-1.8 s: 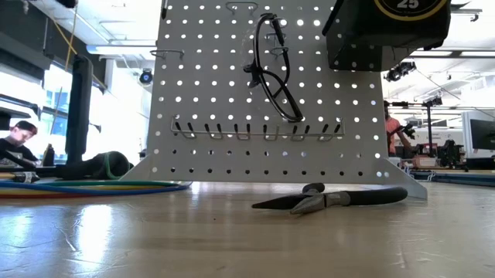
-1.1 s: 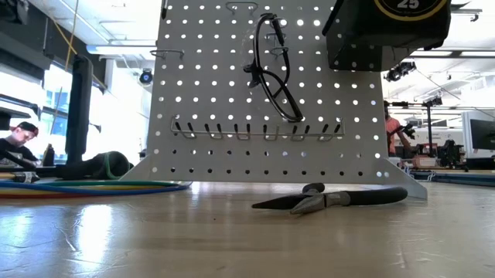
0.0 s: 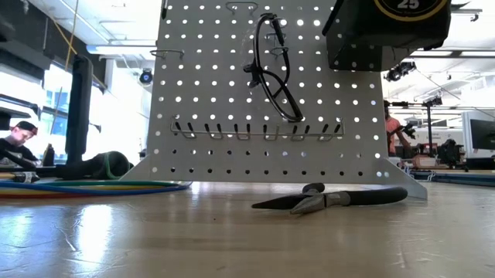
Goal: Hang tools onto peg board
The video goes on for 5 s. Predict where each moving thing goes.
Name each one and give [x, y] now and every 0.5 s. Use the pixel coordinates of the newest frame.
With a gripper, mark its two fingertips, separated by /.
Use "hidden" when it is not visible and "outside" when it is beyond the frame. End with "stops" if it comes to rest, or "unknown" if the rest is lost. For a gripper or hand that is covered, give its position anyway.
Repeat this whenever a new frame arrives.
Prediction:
black-handled needle-nose pliers: [333, 198] [333, 198] [333, 198] [333, 198] [333, 198] [333, 198] [333, 198] [333, 198] [333, 198] [354, 197] hidden
gray metal pegboard: [270, 89] [270, 89] [270, 89] [268, 89] [250, 89] [235, 88] [226, 88] stops
black-framed safety glasses: [271, 69] [271, 69] [271, 69] [270, 69] [253, 73] [238, 76] [229, 79] stops
Stanley tape measure: [389, 19] [389, 19] [389, 19] [385, 21] [356, 26] [333, 32] [319, 35] stops
robot's left gripper: outside outside outside outside outside outside [99, 7]/outside [83, 8]/outside [82, 9]/outside [77, 17]/outside outside
robot's right gripper: outside outside outside [463, 44]/[463, 44] [381, 64]/[381, 64] [364, 69]/[364, 69] [447, 64]/[446, 66] [431, 166]/[394, 179] [381, 190]/[361, 186] [403, 230]/[401, 228] outside

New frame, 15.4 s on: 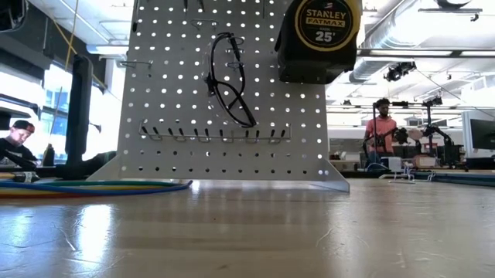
black-handled needle-nose pliers: [191, 1] [193, 1] [196, 2] [198, 4] [184, 19] [180, 22] stops
robot's right gripper: outside outside outside outside [198, 3]/[203, 5] outside outside outside outside outside outside

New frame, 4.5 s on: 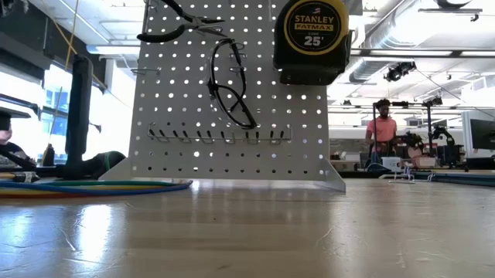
black-handled needle-nose pliers: [180, 22] [180, 23] [180, 23] [180, 23] [176, 19] [172, 14] [167, 9] [163, 3] [170, 2] [180, 1] [185, 2]
robot's left gripper: outside outside [146, 4]/outside [150, 9]/outside outside outside outside outside outside outside outside

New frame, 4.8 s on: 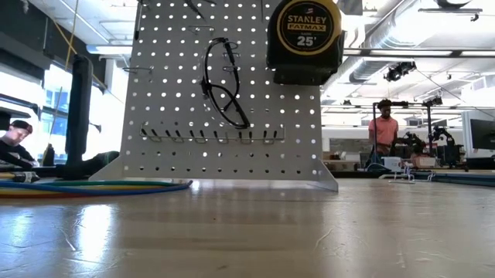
black-handled needle-nose pliers: [186, 1] [184, 4] [183, 7] [174, 6] [176, 4] [171, 4] [165, 4] [169, 4] [176, 4] [178, 8] [182, 14]

